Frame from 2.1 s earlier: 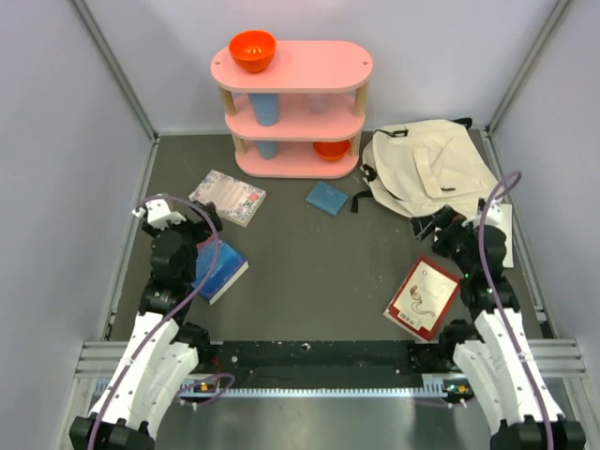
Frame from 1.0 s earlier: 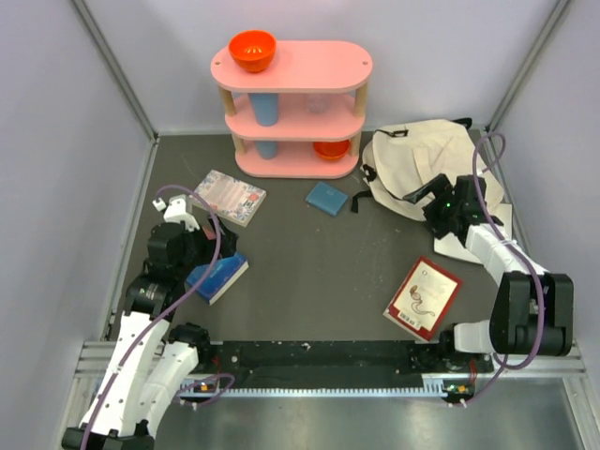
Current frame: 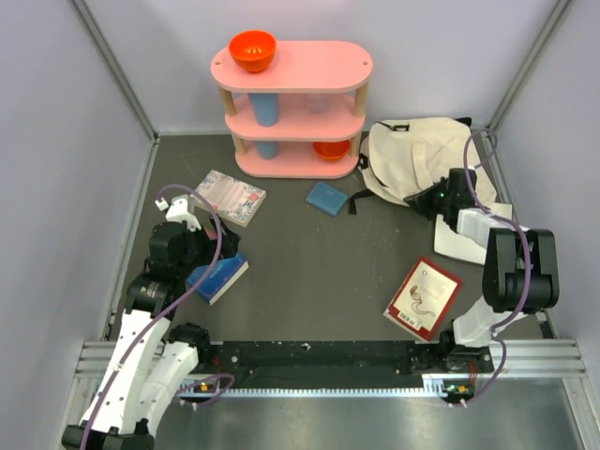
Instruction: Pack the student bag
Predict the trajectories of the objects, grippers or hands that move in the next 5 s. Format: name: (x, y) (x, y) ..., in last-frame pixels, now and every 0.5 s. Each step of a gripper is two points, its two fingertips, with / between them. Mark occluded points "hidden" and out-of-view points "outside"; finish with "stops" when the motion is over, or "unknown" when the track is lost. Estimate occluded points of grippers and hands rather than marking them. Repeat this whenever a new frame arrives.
cream canvas backpack: (427, 164) (425, 164) (404, 196) (385, 233) (377, 260) (377, 260) (377, 260) (361, 256) (344, 253) (339, 253) (336, 253)
small blue wallet: (326, 198) (326, 198) (326, 197) (324, 196) (322, 195) (322, 195) (322, 195) hidden hidden (311, 194) (311, 194)
robot's left gripper: (208, 243)/(238, 236) (214, 244)/(243, 238) (219, 244)/(248, 239) (220, 242)/(248, 237) (238, 239)/(263, 237) (296, 226)/(321, 229) (320, 230)/(323, 230) (325, 237)/(325, 237) (303, 265)/(303, 265) (310, 281)/(323, 280) (260, 254)/(286, 254)
robot's right gripper: (406, 199)/(406, 199) (418, 170)/(418, 170) (411, 202)/(411, 202) (365, 248)/(365, 248) (364, 235)/(389, 240) (422, 241)/(445, 263) (427, 255)/(448, 273) (428, 237)/(428, 237) (380, 206)/(380, 206) (353, 165)/(370, 171) (389, 219)/(411, 228)

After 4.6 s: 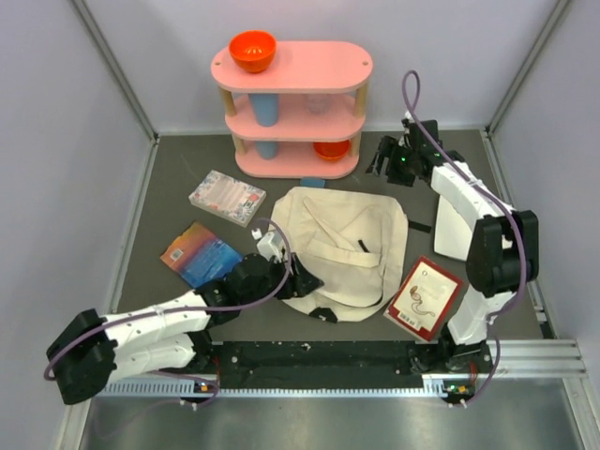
cream canvas backpack: (338, 253) (336, 253) (336, 253) (329, 254) (333, 235) (322, 237) (317, 240) (322, 243) stops
small blue wallet: (311, 194) (311, 194) (311, 194) (306, 194) (288, 195) stops
robot's left gripper: (305, 282)/(322, 281) (244, 247)/(274, 244) (251, 255)/(279, 252) (266, 254)/(285, 251) (289, 258)/(289, 258) (276, 267)/(281, 267) (274, 278)/(287, 277) (277, 280)/(289, 279) (277, 280)/(290, 279) (277, 284)/(289, 283) (285, 292)/(293, 292)
robot's right gripper: (367, 173)/(386, 179) (388, 235)/(410, 245) (382, 243)/(402, 253) (383, 245)/(392, 250) (378, 207)/(378, 207) (349, 195)/(360, 200) (334, 220)/(350, 221) (338, 293)/(341, 293) (335, 281)/(344, 280) (311, 294)/(319, 296) (297, 291)/(305, 296)

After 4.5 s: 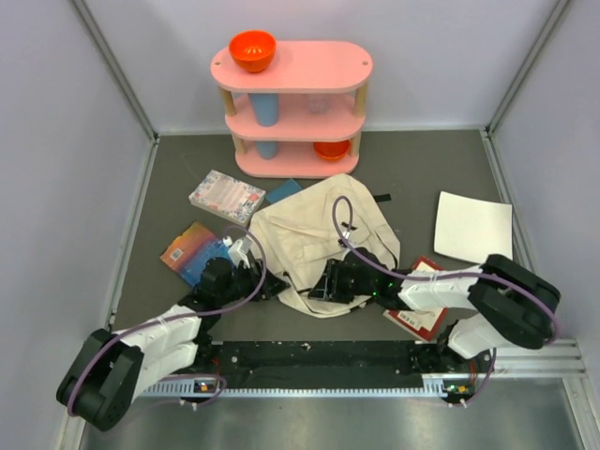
cream canvas backpack: (324, 244) (324, 244) (324, 244) (324, 244) (328, 242) (337, 238) (348, 235) stops
robot's left gripper: (277, 285)/(289, 284) (285, 292)/(293, 292) (289, 293)/(290, 293) (290, 289)/(291, 289) (285, 285)/(300, 285) (287, 272)/(305, 268) (302, 268)/(302, 268) (304, 269)/(304, 269) (296, 260)/(298, 260) (276, 262)/(293, 262) (291, 271)/(308, 275)
robot's right gripper: (309, 295)/(317, 297) (297, 290)/(304, 295) (298, 284)/(302, 290) (298, 284)/(298, 284) (307, 281)/(307, 281) (314, 282)/(314, 282) (321, 281)/(321, 281) (336, 284)/(336, 284) (345, 287)/(345, 287) (343, 288)/(344, 288) (336, 284)/(347, 289)

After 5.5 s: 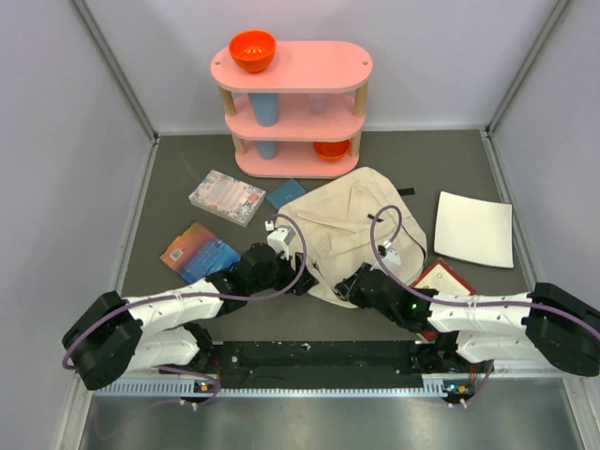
cream canvas backpack: (351, 236) (351, 236) (351, 236) (351, 236) (353, 236) (353, 234) (341, 237) (332, 239) stops
robot's left gripper: (299, 276)/(317, 281) (305, 268)/(324, 276) (312, 277)/(331, 282) (315, 283)/(335, 283) (328, 287)/(328, 287) (319, 276)/(319, 276) (302, 268)/(302, 268) (269, 261)/(288, 261) (309, 261)/(329, 280) (326, 268)/(343, 292) (339, 282)/(339, 282)
robot's right gripper: (337, 285)/(339, 285) (339, 283)/(339, 283) (343, 281)/(343, 281) (342, 283)/(342, 283) (342, 284)/(342, 284) (350, 281)/(350, 281) (359, 276)/(359, 276) (359, 276)/(359, 276) (356, 277)/(356, 277) (356, 277)/(356, 277) (361, 275)/(361, 275)

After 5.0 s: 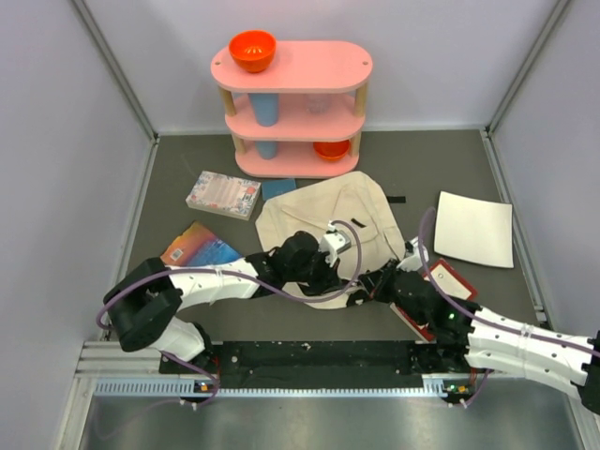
cream canvas backpack: (331, 240) (324, 244) (317, 251) (317, 251) (318, 252) (318, 254) (316, 259) (315, 262) (314, 263) (315, 261) (318, 258)
robot's left gripper: (339, 282)/(339, 282) (320, 287)/(320, 287) (300, 280)/(300, 280) (308, 268)/(329, 290) (340, 286)/(354, 311) (353, 294)/(353, 294) (345, 301)/(345, 301) (332, 293)/(332, 293) (328, 285)/(328, 285) (332, 282)/(332, 282) (348, 276)/(348, 276)
robot's right gripper: (361, 275)/(361, 275) (371, 271)/(371, 271) (375, 267)/(375, 267) (370, 275)/(370, 275) (372, 275)/(372, 275) (375, 276)/(375, 276) (380, 272)/(380, 272) (370, 263)/(370, 263) (373, 267)/(373, 267) (375, 266)/(391, 273) (371, 272)/(387, 280)

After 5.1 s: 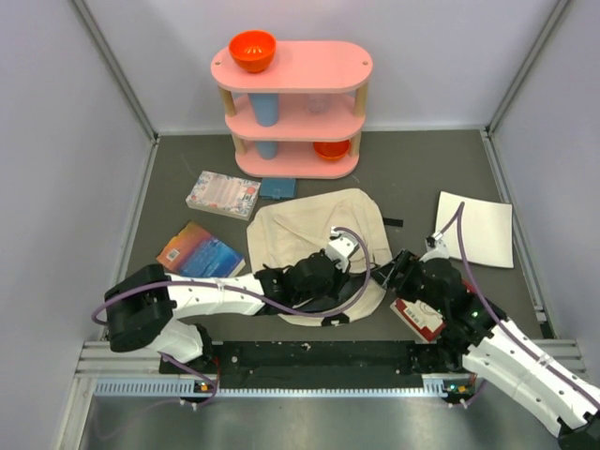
red-bordered cream book: (434, 300) (434, 300) (434, 300) (434, 300) (434, 300) (434, 300) (434, 300) (434, 300) (430, 296) (415, 291) (411, 291)
robot's left gripper: (350, 276)/(350, 276) (348, 273)/(348, 273) (323, 247)/(323, 247) (319, 228)/(339, 239) (302, 221)/(331, 234) (282, 234)/(311, 244) (322, 220)/(348, 234) (385, 221)/(405, 235) (393, 236)/(410, 248) (396, 256)/(413, 266) (386, 256)/(407, 265)
robot's right gripper: (370, 273)/(387, 281) (376, 280)/(376, 280) (378, 281)/(378, 282) (368, 254)/(383, 260) (394, 244)/(422, 259) (407, 256)/(433, 275) (422, 265)/(449, 288) (450, 271)/(466, 303) (438, 279)/(457, 307) (420, 261)/(435, 286) (421, 263)/(437, 288)

